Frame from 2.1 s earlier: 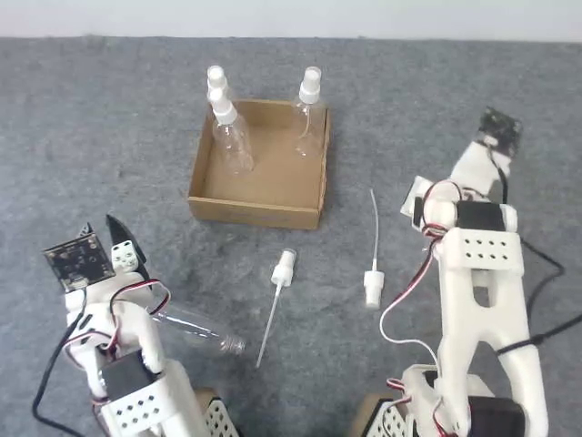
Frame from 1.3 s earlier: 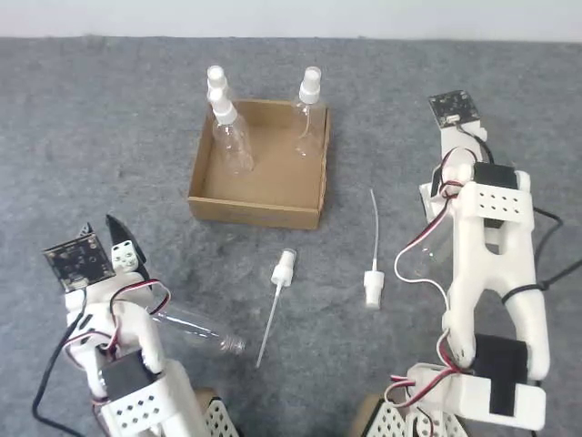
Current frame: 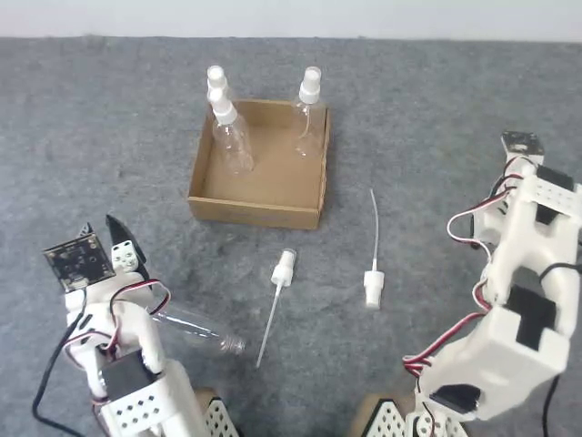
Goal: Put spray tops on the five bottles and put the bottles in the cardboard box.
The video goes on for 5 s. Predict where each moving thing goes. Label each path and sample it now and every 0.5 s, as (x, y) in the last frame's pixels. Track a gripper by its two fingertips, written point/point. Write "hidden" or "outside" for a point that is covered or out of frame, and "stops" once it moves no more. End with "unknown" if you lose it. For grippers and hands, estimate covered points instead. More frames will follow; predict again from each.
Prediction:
right gripper: (482, 241)/(506, 246) (469, 275)/(494, 278) (456, 313)/(481, 316) (427, 330)/(447, 330) (404, 308)/(415, 308) (404, 276)/(416, 275) (416, 284)/(429, 279) (426, 314)/(443, 305) (435, 345)/(456, 330) (437, 347)/(460, 330) (430, 324)/(456, 304)

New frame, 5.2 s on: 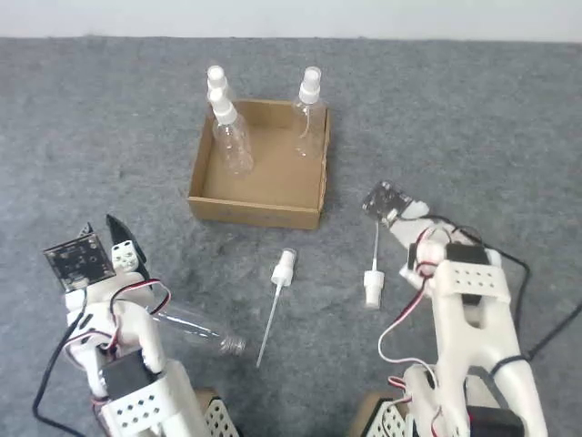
clear plastic bottle: hidden hidden hidden hidden hidden hidden (446, 326) (446, 326) (446, 326) (430, 312) (410, 295)
white spray top with curved tube: (374, 266) (374, 266) (374, 266) (374, 266) (374, 266) (373, 266) (368, 267) (369, 267) (369, 269) (371, 276) (374, 283)
right gripper: (427, 314)/(455, 293) (439, 311)/(461, 286) (444, 316)/(467, 290) (441, 327)/(469, 301) (432, 321)/(463, 296) (415, 310)/(448, 285) (418, 323)/(451, 298) (419, 324)/(449, 299) (420, 322)/(447, 299) (401, 308)/(432, 285) (378, 290)/(412, 268)

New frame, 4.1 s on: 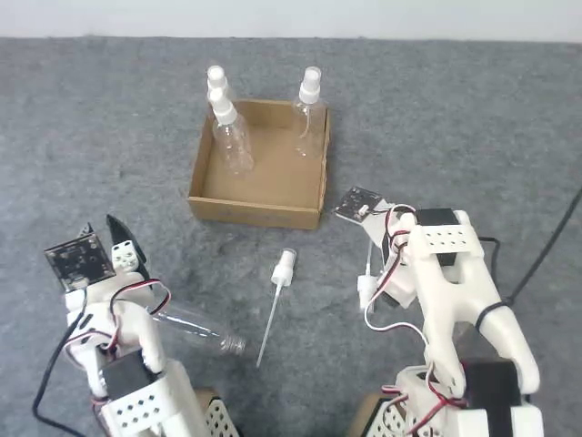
clear plastic bottle: (446, 326) (426, 309) (406, 292) (387, 275) (384, 260) (395, 245) (401, 240) (405, 237) stops
white spray top with curved tube: (368, 270) (372, 278) (375, 285) (378, 292) stops
left gripper: (88, 222)/(106, 214) (88, 222)/(106, 214) (88, 222)/(106, 214) (88, 222)/(106, 214) (90, 221)/(108, 214) (99, 218)/(117, 211) (139, 222)/(160, 219) (187, 228)/(211, 229) (235, 233)/(262, 239) (246, 245)/(270, 251) (258, 257)/(279, 263)
right gripper: (420, 322)/(447, 299) (396, 304)/(428, 282) (373, 286)/(409, 265) (349, 268)/(389, 248) (350, 247)/(394, 231) (367, 234)/(412, 224) (375, 229)/(420, 221) (379, 227)/(424, 219) stops

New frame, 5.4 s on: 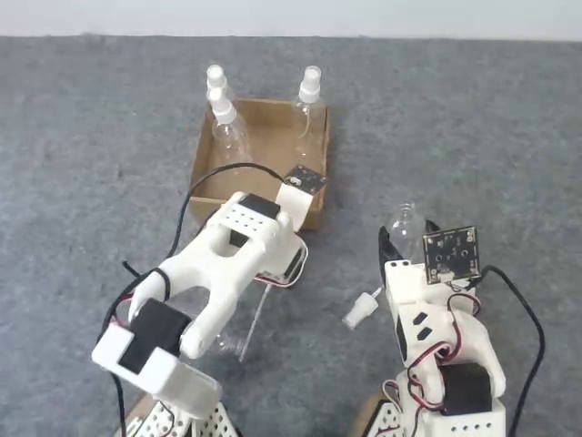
clear plastic bottle: (406, 237) (406, 237) (397, 239) (373, 241) (351, 244) (332, 250) (311, 259) (300, 264) stops
white spray top with straight tube: (268, 288) (266, 275) (257, 271) (253, 245) (237, 218) (206, 195) (178, 194) (167, 194) (178, 195) (192, 198) (218, 208)
clear plastic bottle: (195, 329) (192, 328) (190, 340) stops
left gripper: (267, 267)/(286, 273) (267, 254)/(283, 260) (260, 242)/(276, 249) (246, 223)/(267, 225) (223, 204)/(247, 201) (189, 189)/(216, 180) (162, 189)/(185, 178) (152, 188)/(173, 176) (162, 189)/(185, 178) (175, 192)/(200, 182) (200, 200)/(226, 194)
right gripper: (382, 226)/(426, 219) (382, 226)/(426, 219) (368, 229)/(413, 220) (344, 234)/(387, 222) (323, 239)/(363, 224) (303, 246)/(342, 227) (281, 259)/(317, 233) (271, 266)/(304, 237) stops

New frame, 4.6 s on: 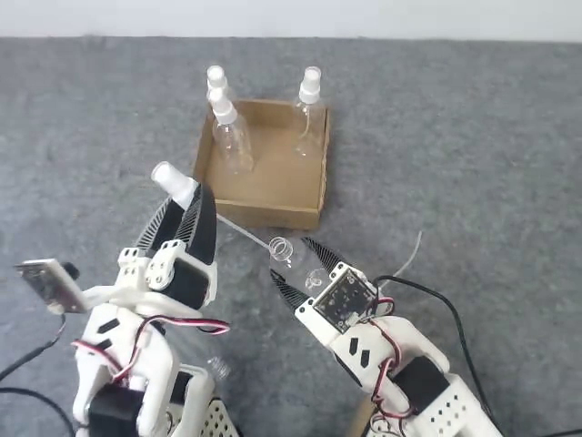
clear plastic bottle: (299, 265) (299, 265) (299, 265) (299, 265) (301, 265) (310, 264) (310, 261) (308, 261) (310, 254) (312, 247) (313, 244)
white spray top with straight tube: (195, 198) (224, 211) (252, 223) (277, 235) (284, 243) (290, 247) (292, 245) (291, 244) (293, 238) (296, 230) (298, 227)
left gripper: (177, 192)/(203, 183) (206, 203)/(232, 197) (235, 213)/(262, 212) (260, 223)/(287, 225) (265, 230)/(294, 235) (264, 235)/(309, 244) (238, 224)/(294, 227) (194, 213)/(247, 198) (201, 210)/(252, 202) (223, 209)/(271, 214) (232, 208)/(280, 217)
right gripper: (270, 269)/(302, 238) (270, 269)/(301, 238) (270, 270)/(301, 238) (270, 271)/(300, 238) (272, 272)/(302, 238) (279, 268)/(310, 235) (279, 263)/(313, 233) (278, 262)/(313, 232) (278, 253)/(313, 225) (277, 243)/(314, 216) (277, 239)/(315, 212)

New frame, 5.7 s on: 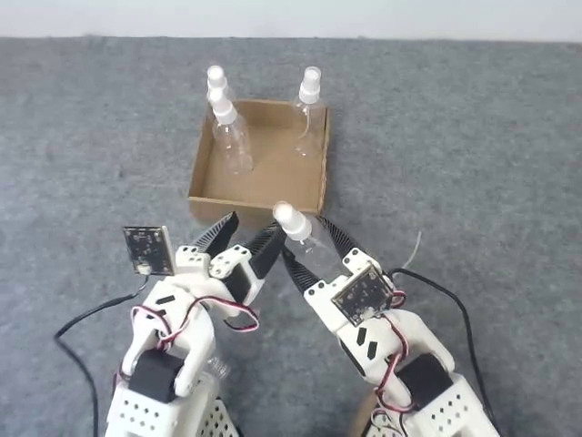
clear plastic bottle: (316, 249) (293, 234) (289, 234) (294, 234) (303, 232) (304, 233) (304, 233) (306, 236) (315, 249) (341, 229) (347, 201)
white spray top with straight tube: (303, 232) (313, 251) (311, 253) (312, 252) (318, 249) (318, 249) (318, 249) (320, 251) (326, 259) (354, 246) (360, 220)
left gripper: (236, 212)/(284, 218) (252, 222)/(307, 230) (233, 215)/(288, 218) (185, 201)/(238, 190) (162, 216)/(208, 201) (166, 223)/(186, 218) (166, 224)/(171, 223) (166, 225)/(171, 225) (168, 233)/(174, 232) (174, 238)/(180, 237) (179, 243)/(184, 242)
right gripper: (280, 244)/(317, 215) (284, 258)/(317, 225) (284, 260)/(318, 228) (286, 259)/(322, 229) (293, 253)/(327, 226) (293, 255)/(327, 227) (293, 255)/(327, 227) (294, 257)/(329, 229) (302, 267)/(336, 240) (327, 249)/(365, 223) (330, 220)/(373, 194)

